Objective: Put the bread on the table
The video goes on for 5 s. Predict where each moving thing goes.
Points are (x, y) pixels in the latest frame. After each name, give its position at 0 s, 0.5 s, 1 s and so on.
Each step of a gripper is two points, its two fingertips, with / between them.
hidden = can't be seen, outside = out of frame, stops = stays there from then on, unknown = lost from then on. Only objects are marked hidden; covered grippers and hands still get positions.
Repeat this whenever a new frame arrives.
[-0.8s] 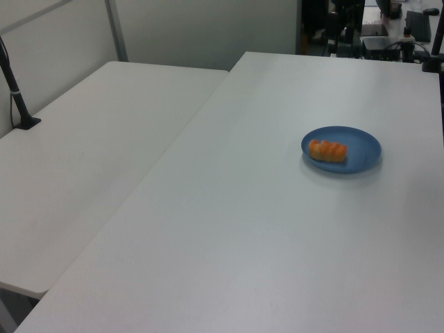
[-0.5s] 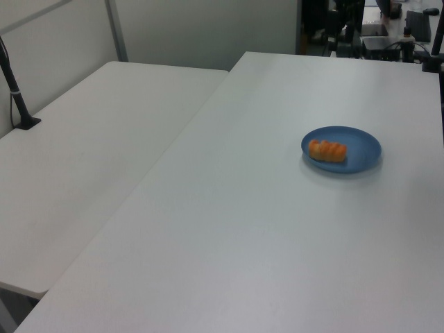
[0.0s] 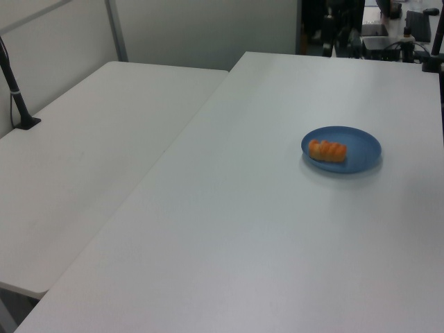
orange bread roll: (327, 151) (327, 151) (327, 151) (327, 150) (327, 137) (332, 102) (328, 86) (313, 126) (303, 200) (304, 252) (310, 264)
gripper: (342, 49)/(327, 59) (337, 96)/(326, 109) (333, 131)/(327, 146) (336, 144)/(333, 158) (332, 144)/(331, 148) (343, 96)/(342, 98) (333, 86)/(332, 88) (325, 130)/(325, 132) (307, 204)/(306, 207) (318, 258)/(316, 265) (319, 240)/(311, 269)

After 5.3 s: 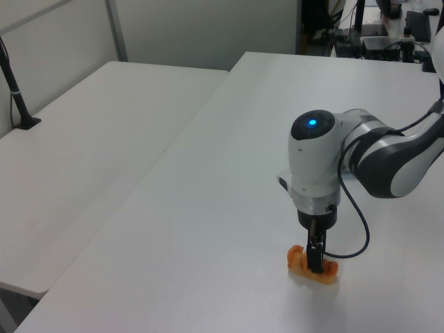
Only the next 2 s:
gripper: (321, 240)/(317, 272) (312, 183)/(303, 210) (329, 108)/(316, 130) (340, 55)/(326, 72) (349, 45)/(332, 58)

